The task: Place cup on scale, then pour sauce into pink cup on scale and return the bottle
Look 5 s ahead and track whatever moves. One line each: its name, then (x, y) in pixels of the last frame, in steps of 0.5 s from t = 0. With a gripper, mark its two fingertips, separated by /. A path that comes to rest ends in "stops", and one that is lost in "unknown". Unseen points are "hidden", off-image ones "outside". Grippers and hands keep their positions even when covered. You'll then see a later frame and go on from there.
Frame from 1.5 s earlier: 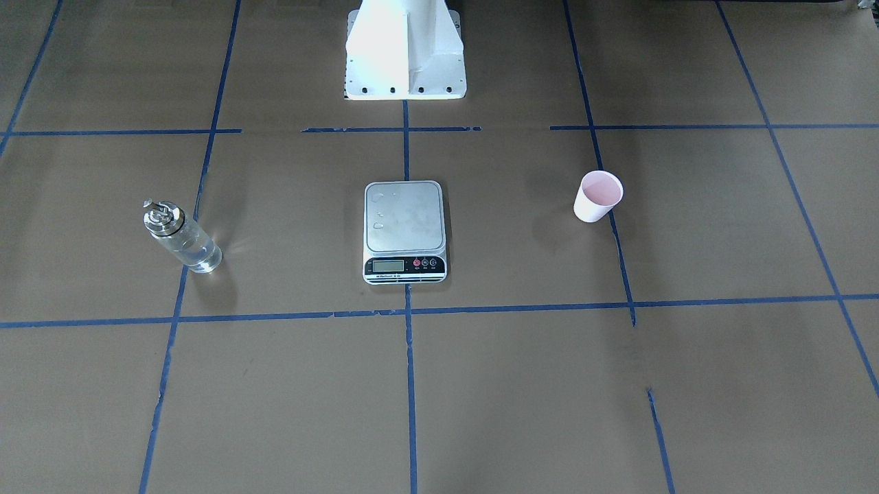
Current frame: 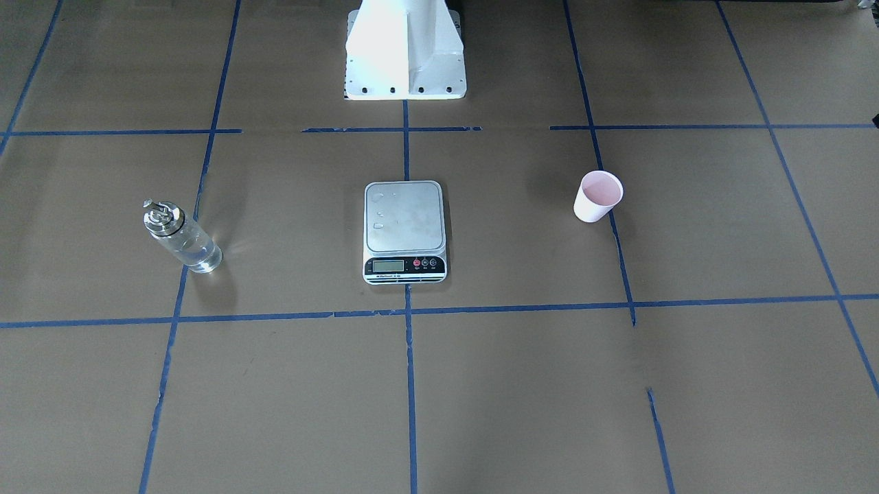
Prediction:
pink cup: (597, 196) (597, 196) (597, 196) (597, 196) (597, 196) (597, 196) (596, 195) (590, 194) (545, 190) (500, 185) (449, 189)
robot's left gripper: outside/(847, 129) (788, 153)/(740, 147) (698, 158)/(655, 166) (651, 171)/(611, 183) (637, 179)/(597, 190) (634, 184)/(595, 196) (625, 189)/(596, 197) (605, 186)/(603, 186) (568, 169)/(567, 170) (500, 178)/(498, 179) (446, 179)/(445, 180)

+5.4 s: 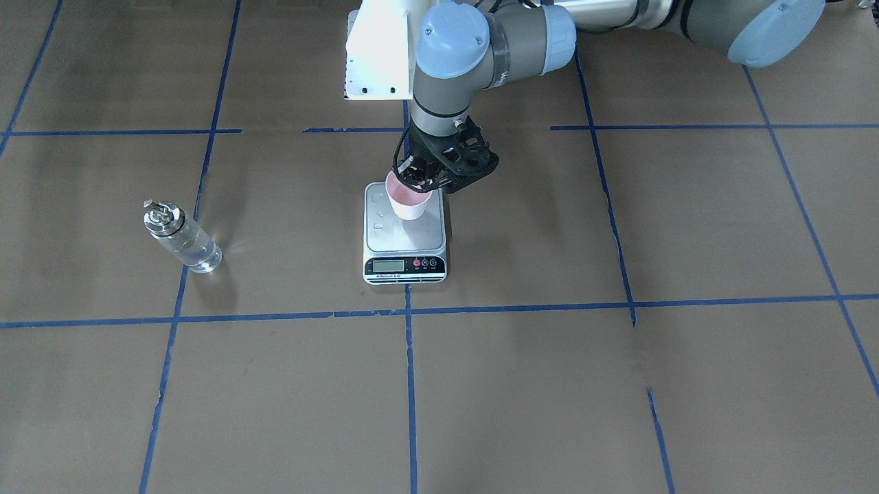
robot's left gripper: (425, 186)/(423, 187) (415, 191)/(413, 192) (419, 192)/(412, 195) (440, 170)/(400, 185) (489, 135)/(440, 146) (550, 124)/(498, 129) (646, 135)/(588, 138) (728, 150)/(665, 150) (746, 153)/(681, 153) (757, 158)/(692, 159) (758, 161)/(693, 163)
robot's right gripper: outside outside outside outside outside (115, 91)/(56, 97) (211, 107)/(155, 107) (228, 141)/(175, 143) (204, 187)/(152, 194) (195, 197)/(142, 203) (206, 220)/(152, 224)

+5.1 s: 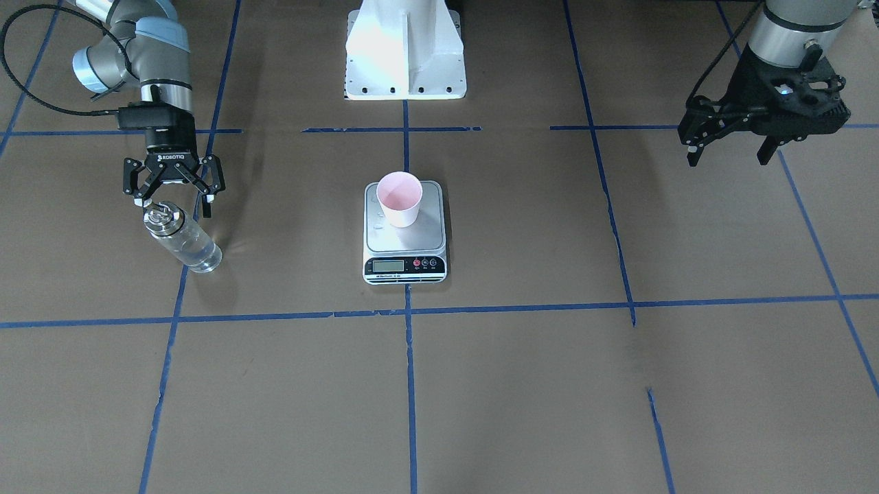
clear glass bottle with metal spout: (183, 237) (183, 237) (180, 240) (176, 244) (182, 241) (201, 229) (231, 218) (266, 208) (288, 197) (297, 191) (300, 191)
robot's left gripper: (758, 162)/(693, 163) (759, 162)/(694, 163) (761, 161)/(696, 162) (760, 160)/(695, 162) (763, 160)/(697, 162) (779, 161)/(711, 162) (876, 159)/(798, 156) outside outside outside outside
robot's right gripper: (207, 225)/(153, 229) (213, 242)/(157, 245) (212, 252)/(156, 255) (205, 267)/(164, 270) (201, 266)/(155, 271) (232, 250)/(182, 253) (261, 239)/(212, 242) (293, 229)/(254, 228) (301, 222)/(270, 214) (313, 207)/(288, 197) (318, 209)/(299, 197)

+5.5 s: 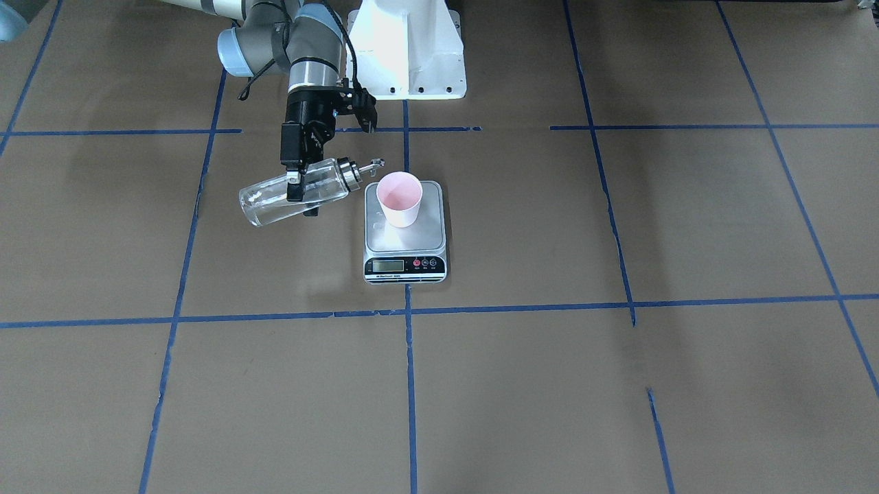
clear glass bottle with metal spout: (304, 191) (301, 199) (302, 198) (303, 196) (304, 193) (306, 189) (308, 186) (305, 188) (299, 191) (280, 200) (256, 210)
robot's right gripper: (306, 218)/(293, 204) (305, 225)/(297, 210) (306, 223)/(301, 207) (305, 222)/(301, 205) (307, 217)/(303, 199) (307, 214)/(304, 196) (313, 211)/(307, 193) (314, 211)/(304, 193) (316, 213)/(295, 199) (305, 214)/(268, 210) (299, 216)/(259, 215)

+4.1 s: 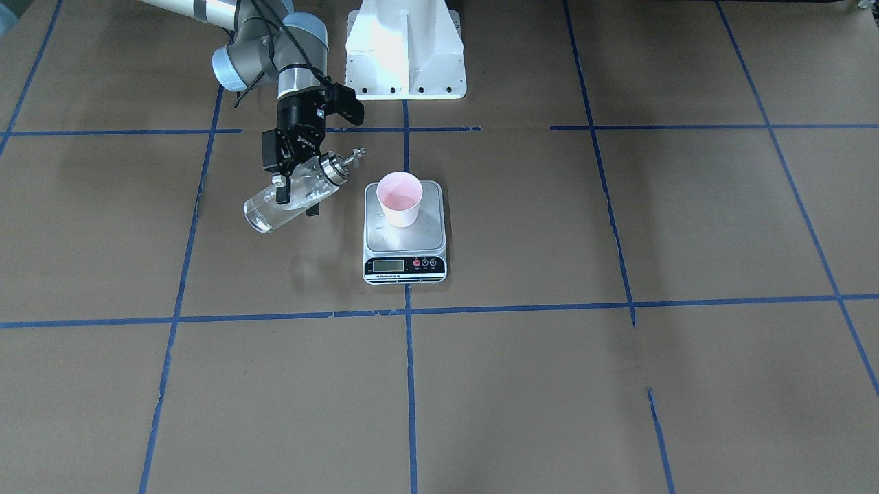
clear glass bottle with metal spout: (298, 192) (274, 202) (250, 212) (225, 220) (196, 222) (169, 224) (163, 227) (159, 229) (163, 228) (168, 227) (172, 227)
robot's right gripper: (314, 214)/(289, 202) (304, 214)/(266, 211) (296, 219)/(256, 219) (250, 245)/(208, 247) (215, 249)/(173, 251) (195, 248)/(156, 249) (181, 254)/(141, 254) (182, 256)/(143, 256) (186, 255)/(147, 255) (191, 253)/(152, 253) (194, 251)/(154, 251)

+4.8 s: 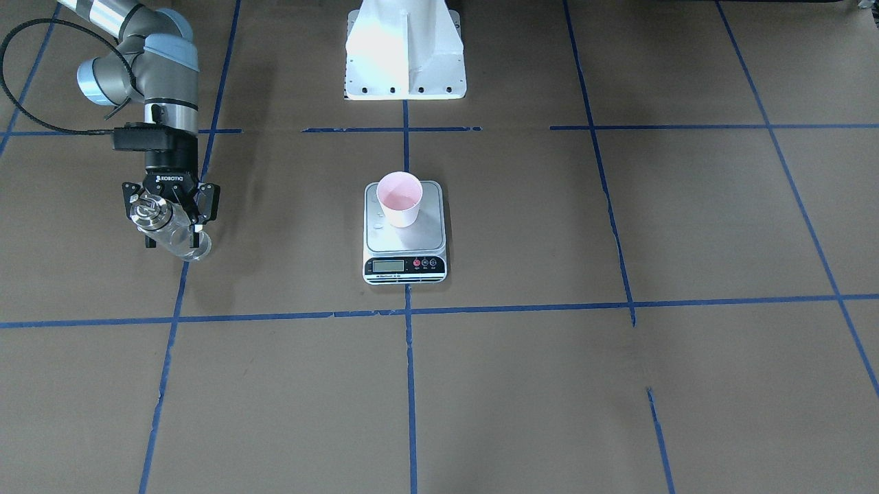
robot's right gripper: (193, 251)/(154, 252) (196, 249)/(152, 250) (202, 245)/(147, 246) (204, 233)/(147, 235) (194, 221)/(137, 224) (201, 197)/(146, 202) (184, 168)/(124, 172) (170, 138)/(103, 136) (152, 139)/(77, 136) (83, 177)/outside outside

